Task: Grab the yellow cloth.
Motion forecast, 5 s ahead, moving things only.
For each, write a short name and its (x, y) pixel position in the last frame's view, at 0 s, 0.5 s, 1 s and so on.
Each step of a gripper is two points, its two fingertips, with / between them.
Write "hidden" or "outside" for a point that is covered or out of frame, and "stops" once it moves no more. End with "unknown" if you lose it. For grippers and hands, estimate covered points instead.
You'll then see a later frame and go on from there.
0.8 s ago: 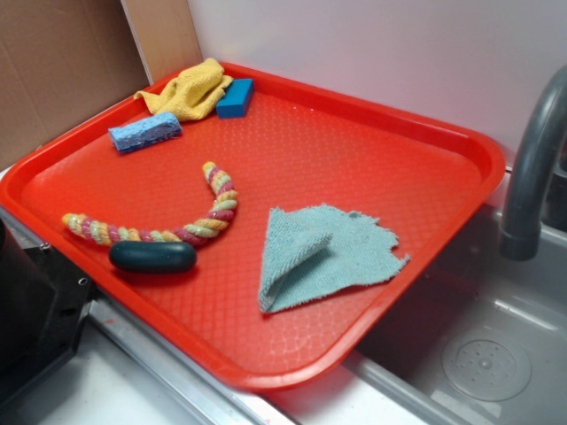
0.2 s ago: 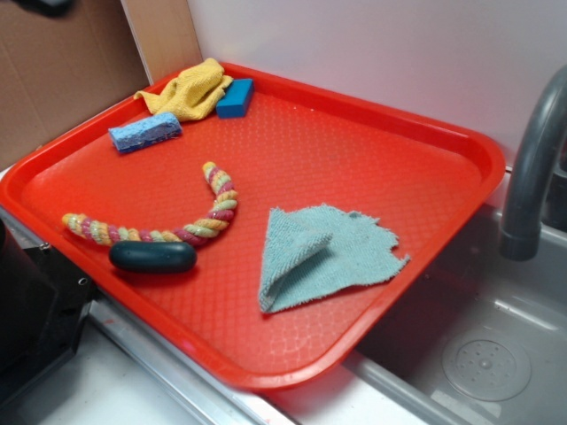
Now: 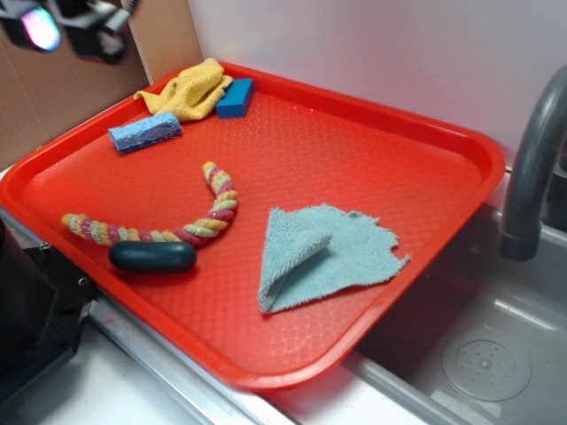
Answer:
yellow cloth: (187, 92) (187, 92) (187, 92) (187, 92) (185, 91) (181, 92) (178, 97) (176, 100) (175, 100) (173, 101) (174, 109)
light blue sponge: (145, 132) (145, 132) (145, 132) (145, 132) (145, 132) (142, 134) (135, 138) (130, 141) (130, 141) (130, 141) (126, 150)
robot's right gripper: (60, 54)/(116, 62) (128, 86)/(175, 89) (130, 84)/(176, 88) (160, 85)/(201, 94) (180, 96)/(214, 103) (165, 70)/(182, 75) (147, 15)/(159, 17) (150, 43)/(173, 51) (159, 77)/(195, 93) (173, 124)/(208, 138) (171, 149)/(192, 158)

